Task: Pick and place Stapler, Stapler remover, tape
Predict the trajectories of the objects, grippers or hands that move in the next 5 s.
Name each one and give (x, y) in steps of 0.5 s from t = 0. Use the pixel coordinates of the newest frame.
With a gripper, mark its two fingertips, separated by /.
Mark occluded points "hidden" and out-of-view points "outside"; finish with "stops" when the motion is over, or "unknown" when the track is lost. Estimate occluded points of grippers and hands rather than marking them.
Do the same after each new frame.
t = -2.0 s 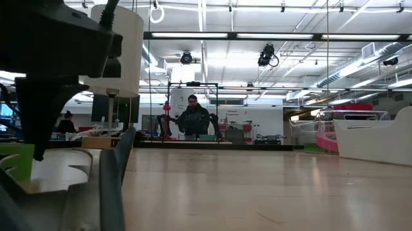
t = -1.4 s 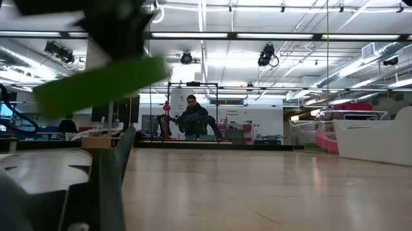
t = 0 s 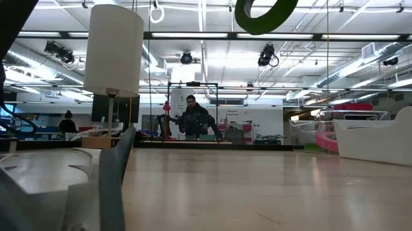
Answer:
green tape roll: (267, 4) (264, 3) (261, 2) (258, 5) (260, 6) (260, 5) (264, 11) (270, 22) (332, 63) (350, 80) (344, 94)
robot's left gripper: outside outside outside outside outside outside outside (238, 1)/(248, 6) (212, 27)/(219, 30) (207, 17)/(212, 18) outside
robot's right gripper: outside outside outside outside outside/(294, 6) outside outside (283, 0)/(284, 4) (341, 51)/(343, 52) (350, 67)/(353, 66) (334, 89)/(336, 86)

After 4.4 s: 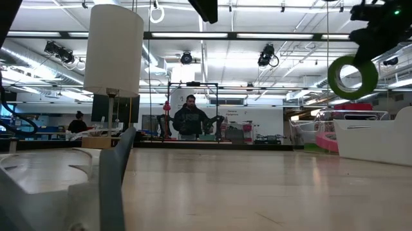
green tape roll: (352, 77) (343, 91) (346, 107) (337, 117) (338, 126) (339, 133) stops
black and metal staple remover: (64, 191) (64, 191) (64, 191) (64, 191) (64, 191) (64, 191) (64, 191) (64, 191) (58, 191) (76, 179) (176, 115)
robot's left gripper: (208, 21)/(214, 22) (196, 0)/outside outside outside outside outside outside outside (14, 133)/outside (28, 208)/outside (158, 124)/(156, 130)
robot's right gripper: (352, 66)/(355, 65) (340, 84)/(342, 81) (338, 101)/(340, 98) (333, 109)/(342, 95) (329, 103)/(337, 91) (319, 42)/(318, 64) outside outside outside outside outside

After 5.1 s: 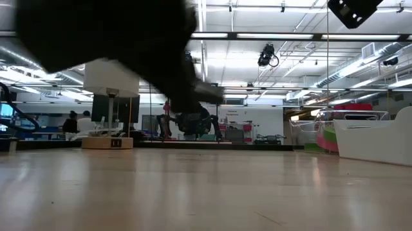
black and metal staple remover: (200, 99) (276, 4) (309, 0) (305, 1) (299, 0) hidden (344, 44) (365, 67) hidden hidden hidden
robot's left gripper: (185, 102)/(185, 106) (275, 8)/(279, 9) outside outside outside outside outside outside outside stops
robot's right gripper: outside outside outside outside outside outside (339, 18)/(339, 18) (368, 71)/(368, 72) (378, 75)/(377, 76) (383, 70)/(380, 76) (373, 3)/(365, 15)

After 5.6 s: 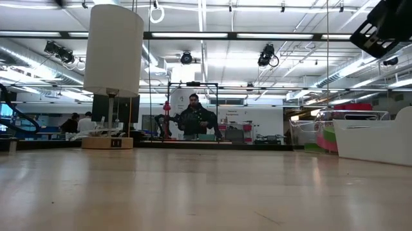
pink stapler: hidden hidden hidden hidden hidden hidden hidden (61, 76) (185, 2) (251, 4) (271, 5)
robot's left gripper: (60, 5)/(60, 5) outside outside outside outside outside outside outside outside outside outside
robot's right gripper: (401, 18)/(385, 32) (399, 20)/(382, 34) outside/(394, 30) outside/(394, 32) outside/(394, 32) outside/(394, 31) outside/(394, 32) (379, 5)/(364, 19) outside outside outside

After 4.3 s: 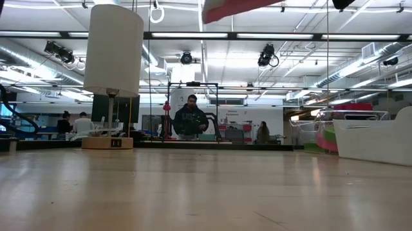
pink stapler: (239, 3) (268, 4) (276, 6) (319, 7) (363, 7) (389, 8) hidden hidden hidden hidden hidden
robot's left gripper: outside outside outside outside outside (246, 9)/outside (246, 9)/outside (246, 7)/outside (244, 2)/outside outside outside

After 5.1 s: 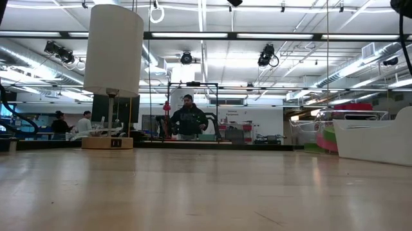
robot's left gripper: outside outside outside outside outside outside outside outside outside outside (306, 8)/outside
robot's right gripper: outside outside outside outside outside outside outside outside (334, 30)/(324, 48) (327, 42)/(322, 58) (319, 52)/(320, 64)

